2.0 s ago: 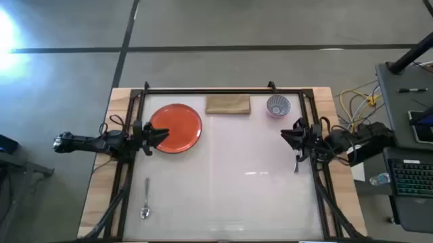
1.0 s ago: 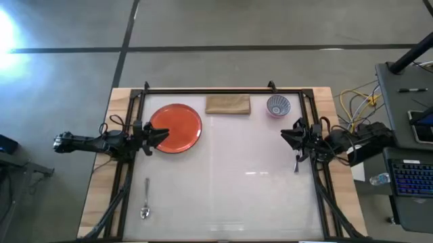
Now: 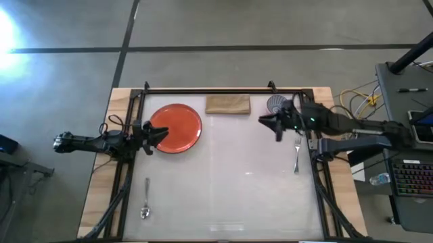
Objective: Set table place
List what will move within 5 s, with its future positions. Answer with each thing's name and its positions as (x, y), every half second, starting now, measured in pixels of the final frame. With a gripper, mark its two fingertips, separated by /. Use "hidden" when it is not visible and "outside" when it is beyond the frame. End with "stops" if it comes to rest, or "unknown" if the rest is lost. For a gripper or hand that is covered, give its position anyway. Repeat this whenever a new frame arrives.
orange plate: (175, 128) (175, 128) (175, 128) (175, 128) (175, 128) (175, 128) (175, 128) (177, 129) (188, 135) (199, 140) (204, 143)
robot's left gripper: (168, 129)/(169, 132) (131, 100)/(127, 102) (134, 96)/(134, 97) (154, 104)/(159, 107) (148, 103)/(152, 104) (156, 110)/(156, 110) (159, 106)/(160, 106) (158, 110)/(158, 110) (165, 122)/(165, 122) (178, 130)/(178, 130) (179, 124)/(179, 124)
robot's right gripper: (258, 119)/(258, 118) (234, 98)/(235, 97) (221, 101)/(223, 100) (232, 89)/(234, 88) (233, 92)/(235, 91) (236, 94)/(236, 94) (235, 94)/(236, 94) (234, 97)/(234, 97) (234, 97)/(235, 97) (236, 99)/(237, 99) (244, 113)/(244, 112)

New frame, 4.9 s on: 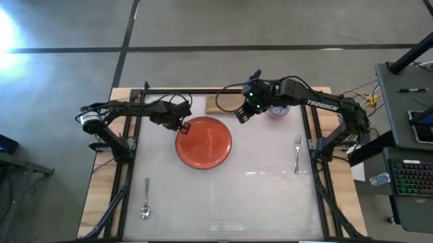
orange plate: (203, 142) (208, 147) (216, 154) (221, 158) (221, 158) (222, 159) (225, 160) (225, 161) (225, 166) stops
robot's left gripper: (176, 125)/(176, 125) (186, 121)/(186, 121) (199, 132)/(199, 132) (199, 135)/(199, 135) (197, 139)/(197, 139) (199, 145)/(199, 145) (201, 149)/(201, 149) (201, 150)/(201, 150) (201, 153)/(201, 153) (195, 155)/(195, 155) (199, 141)/(199, 141)
robot's right gripper: (243, 110)/(244, 110) (244, 119)/(245, 119) (251, 133)/(251, 133) (258, 142)/(259, 142) (257, 153)/(257, 153) (258, 157)/(258, 157) (258, 159)/(258, 159) (256, 160)/(256, 160) (256, 169)/(256, 169) (264, 166)/(264, 166) (270, 136)/(273, 135)

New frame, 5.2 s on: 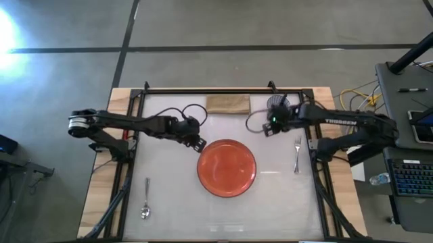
robot's left gripper: (200, 138)/(201, 139) (201, 137)/(203, 138) (201, 137)/(203, 138) (200, 136)/(202, 138) (200, 135)/(201, 136) (193, 148)/(195, 149) (185, 164)/(186, 166) (183, 170)/(185, 172) (183, 169)/(185, 171) (183, 169)/(185, 170) (176, 171)/(177, 173)
robot's right gripper: (273, 127)/(278, 125) (270, 115)/(275, 111) (267, 114)/(271, 111) (269, 118)/(270, 118) (260, 135)/(260, 135) (244, 165)/(244, 165) (234, 178)/(234, 177) (228, 176)/(228, 175) (228, 179)/(228, 178) (227, 181)/(227, 177) (223, 174)/(223, 170)

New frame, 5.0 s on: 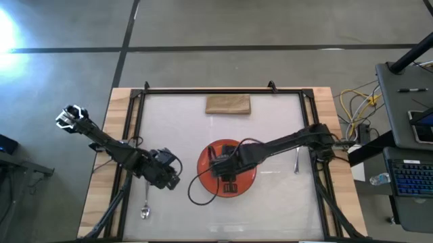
metal spoon: (146, 200) (146, 200) (146, 200) (146, 200) (146, 200) (146, 199) (146, 198) (153, 187) (177, 165) (198, 167) (206, 162)
robot's left gripper: (176, 171)/(177, 173) (152, 195)/(151, 198) (149, 195)/(146, 197) (148, 199)/(145, 201) (147, 199)/(144, 200) (145, 200)/(142, 201) (144, 200)/(144, 200) (148, 193)/(148, 193) (178, 167)/(178, 167) (198, 168)/(198, 168) (204, 163)/(204, 163)
robot's right gripper: (223, 174)/(223, 170) (224, 159)/(225, 154) (229, 163)/(231, 159) (230, 166)/(232, 163) (230, 167)/(232, 164) (230, 166)/(232, 163) (230, 165)/(232, 162) (239, 174)/(241, 172) (247, 173)/(249, 172) (236, 170)/(236, 170) (236, 173)/(236, 173)

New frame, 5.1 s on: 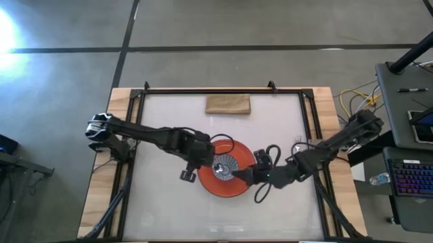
metal spoon: (206, 161) (209, 161) (212, 162) stops
robot's left gripper: (204, 163)/(204, 163) (209, 166)/(209, 166) (211, 166)/(211, 166) (214, 164)/(214, 164) (213, 163)/(213, 163) (214, 165)/(214, 165) (214, 160)/(214, 160) (210, 160)/(210, 160) (211, 161)/(211, 161) (211, 163)/(211, 163) (212, 165)/(212, 165)

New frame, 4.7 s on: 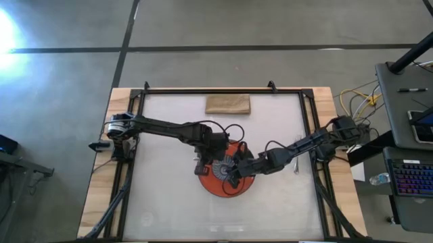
robot's left gripper: (212, 163)/(212, 164) (211, 166)/(211, 166) (211, 166)/(211, 166) (213, 167)/(213, 167) (213, 167)/(213, 168) (215, 165)/(215, 168) (216, 160)/(215, 164) (214, 155)/(214, 160) (201, 158)/(202, 162) (197, 161)/(197, 165) (196, 162)/(196, 166)
robot's right gripper: (226, 170)/(226, 170) (223, 171)/(223, 171) (226, 168)/(226, 168) (228, 166)/(228, 166) (228, 166)/(228, 166) (228, 166)/(228, 166) (235, 154)/(235, 154) (289, 158)/(291, 157) (292, 156)/(295, 156) (303, 170)/(307, 170) (296, 164)/(300, 165)

